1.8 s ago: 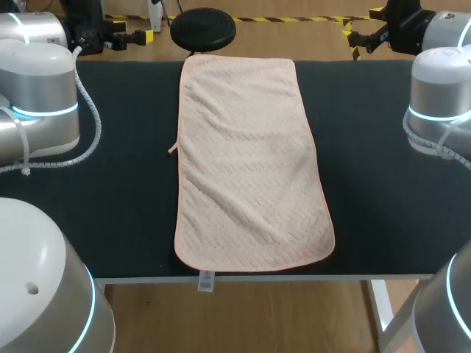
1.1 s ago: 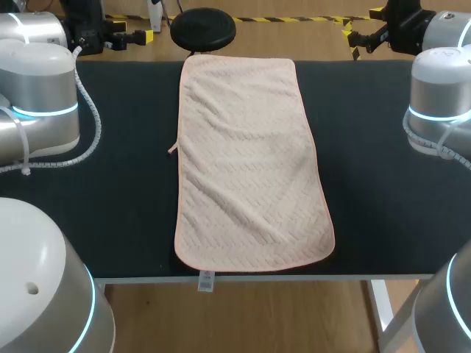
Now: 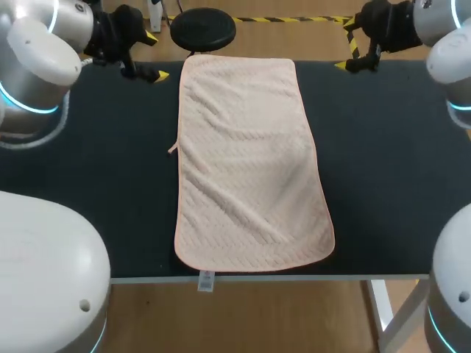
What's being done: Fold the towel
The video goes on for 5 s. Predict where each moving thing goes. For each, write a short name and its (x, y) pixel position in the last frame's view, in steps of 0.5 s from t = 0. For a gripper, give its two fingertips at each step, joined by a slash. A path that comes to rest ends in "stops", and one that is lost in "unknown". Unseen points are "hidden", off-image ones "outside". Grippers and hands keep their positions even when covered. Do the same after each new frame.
robot's left gripper: (158, 44)/(167, 74) (162, 45)/(161, 76) (177, 78)/(175, 107) (181, 104)/(178, 130) (188, 118)/(186, 142) (188, 127)/(187, 151) (191, 134)/(190, 156) (191, 134)/(190, 156) (192, 134)/(191, 156) (192, 134)/(191, 155) (192, 141)/(191, 147)
robot's right gripper: (336, 67)/(342, 33) (338, 67)/(340, 35) (324, 101)/(324, 71) (316, 132)/(312, 106) (312, 141)/(307, 116) (307, 148)/(302, 123) (304, 151)/(300, 127) (306, 155)/(302, 132) (306, 158)/(303, 135) (307, 159)/(303, 136) (306, 150)/(305, 143)

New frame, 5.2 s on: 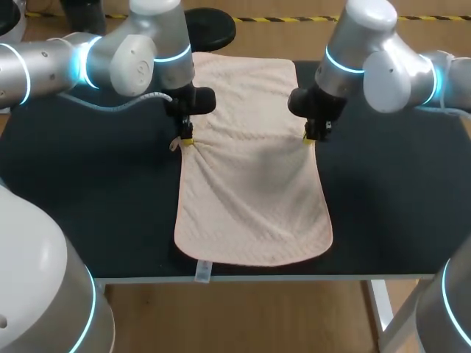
pink towel: (249, 163) (249, 160) (250, 143) (253, 113) (255, 83) (258, 64) (259, 92) (261, 120) (263, 148) (262, 158) (261, 157)
robot's left gripper: (192, 143)/(192, 144) (193, 130)/(193, 131) (186, 86)/(186, 87) (179, 15)/(179, 16) outside (190, 28)/(190, 29) (188, 58)/(188, 59) (185, 96)/(185, 97) (194, 123)/(194, 123) (196, 135)/(196, 136) (203, 132)/(202, 132)
robot's right gripper: (305, 145)/(305, 144) (306, 135)/(306, 135) (312, 85)/(312, 85) (321, 11)/(321, 11) outside (329, 23)/(329, 22) (333, 48)/(333, 47) (342, 92)/(342, 91) (339, 126)/(339, 125) (333, 136)/(333, 135) (327, 134)/(327, 134)

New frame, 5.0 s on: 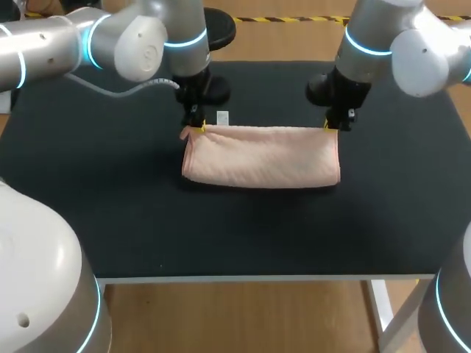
robot's left gripper: (203, 132)/(202, 132) (201, 128)/(200, 129) (201, 123)/(200, 129) (198, 104)/(192, 125) (188, 93)/(180, 117) (174, 102)/(169, 129) stops
robot's right gripper: (327, 134)/(327, 134) (326, 131)/(326, 131) (322, 126)/(322, 119) (330, 131)/(331, 104) (329, 131)/(328, 102) (329, 132)/(325, 101) (331, 131)/(325, 101) (345, 116)/(346, 86) (353, 114)/(364, 91) (353, 117)/(368, 109) (336, 138)/(352, 143)

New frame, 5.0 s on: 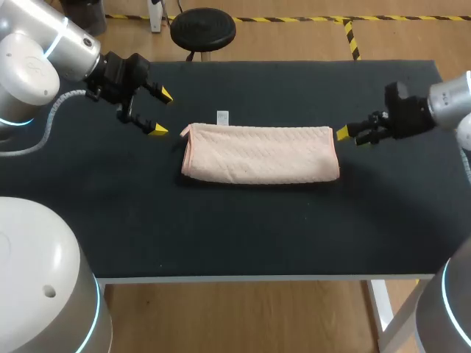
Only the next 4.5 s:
pink towel: (261, 154) (261, 154) (261, 154) (261, 154) (260, 154) (260, 153) (260, 152) (248, 150) (235, 149) (222, 149)
robot's right gripper: (336, 138)/(352, 143) (328, 142)/(345, 152) (318, 147)/(336, 158) (314, 147)/(330, 160) (309, 146)/(325, 160) (311, 151)/(320, 157) (310, 144)/(311, 144) (287, 129)/(288, 129) (244, 119)/(245, 119) (211, 132)/(212, 132)

